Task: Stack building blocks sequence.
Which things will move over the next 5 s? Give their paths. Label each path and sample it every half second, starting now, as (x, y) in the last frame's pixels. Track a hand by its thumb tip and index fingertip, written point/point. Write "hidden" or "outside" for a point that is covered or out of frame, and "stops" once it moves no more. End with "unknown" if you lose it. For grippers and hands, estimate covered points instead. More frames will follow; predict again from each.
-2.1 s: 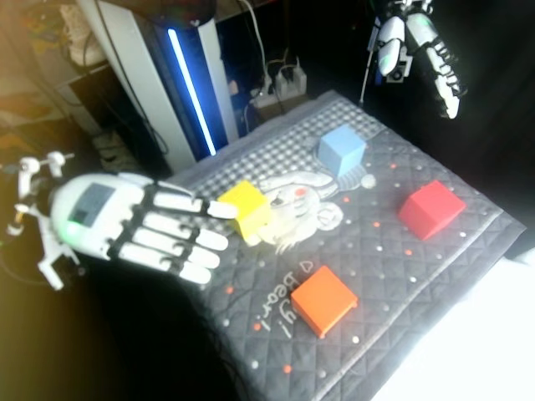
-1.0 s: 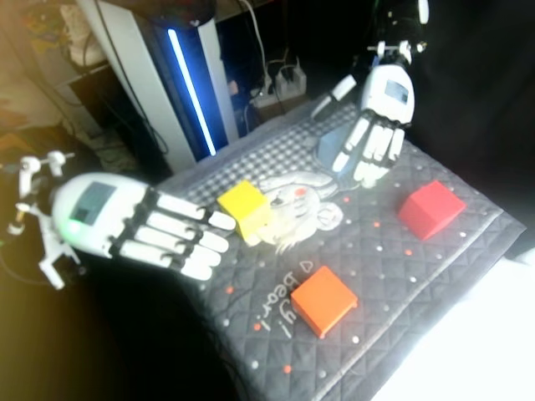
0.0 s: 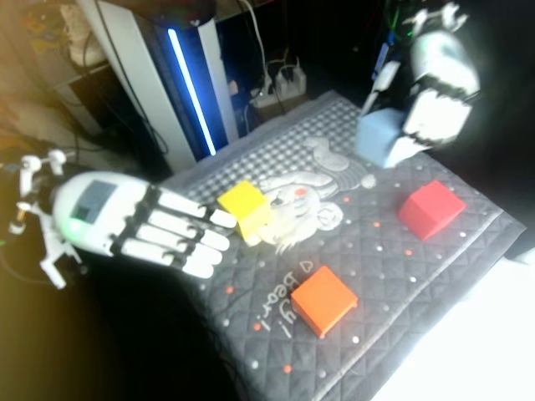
light blue cube: (382, 138) (438, 153) (445, 176) (448, 181) (447, 184) stops
left robot hand: (174, 204)/(235, 221) (175, 204)/(235, 223) (176, 205)/(235, 223) (177, 205)/(236, 222) (177, 205)/(236, 222) (177, 205)/(235, 223) (177, 205)/(235, 224) (181, 196)/(240, 212) (209, 175)/(268, 173) (227, 182)/(290, 168) (225, 192)/(284, 188)
right robot hand: (360, 118)/(387, 165) (408, 140)/(459, 177) (416, 162)/(471, 203) (417, 168)/(473, 209) (414, 169)/(473, 212) (407, 165)/(484, 209) (400, 161)/(495, 206) (384, 126)/(492, 151) (366, 82)/(456, 76) (357, 84)/(443, 85) (356, 87)/(436, 89)

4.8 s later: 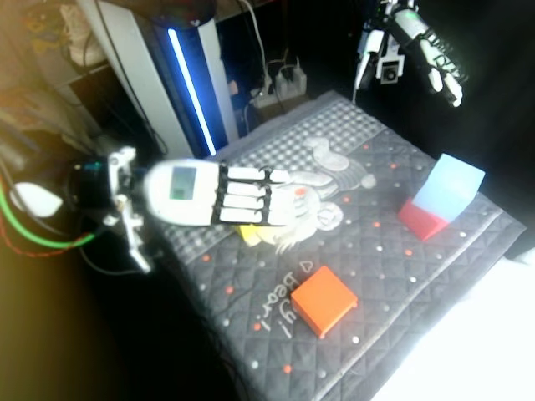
yellow cube: (245, 208) (245, 208) (247, 208) (262, 216) (307, 250) (327, 272) (327, 285) (326, 290) (329, 287) (332, 284) (334, 282)
left robot hand: (226, 189)/(289, 177) (224, 196)/(275, 205) (225, 199)/(272, 210) (234, 205)/(287, 209) (276, 236)/(344, 254) (297, 256)/(369, 281) (298, 269)/(369, 298) (296, 274)/(368, 307) (299, 271)/(370, 301) (302, 268)/(372, 296) (304, 266)/(374, 292)
right robot hand: (357, 88)/(438, 89) (355, 85)/(433, 89) (360, 86)/(432, 91) (359, 90)/(426, 99) stops

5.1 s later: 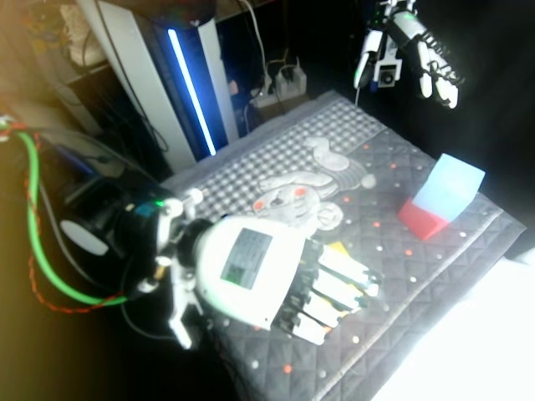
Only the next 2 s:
left robot hand: (304, 266)/(374, 292) (304, 259)/(391, 287) (305, 252)/(401, 282) (309, 238)/(406, 258) (313, 224)/(410, 235)

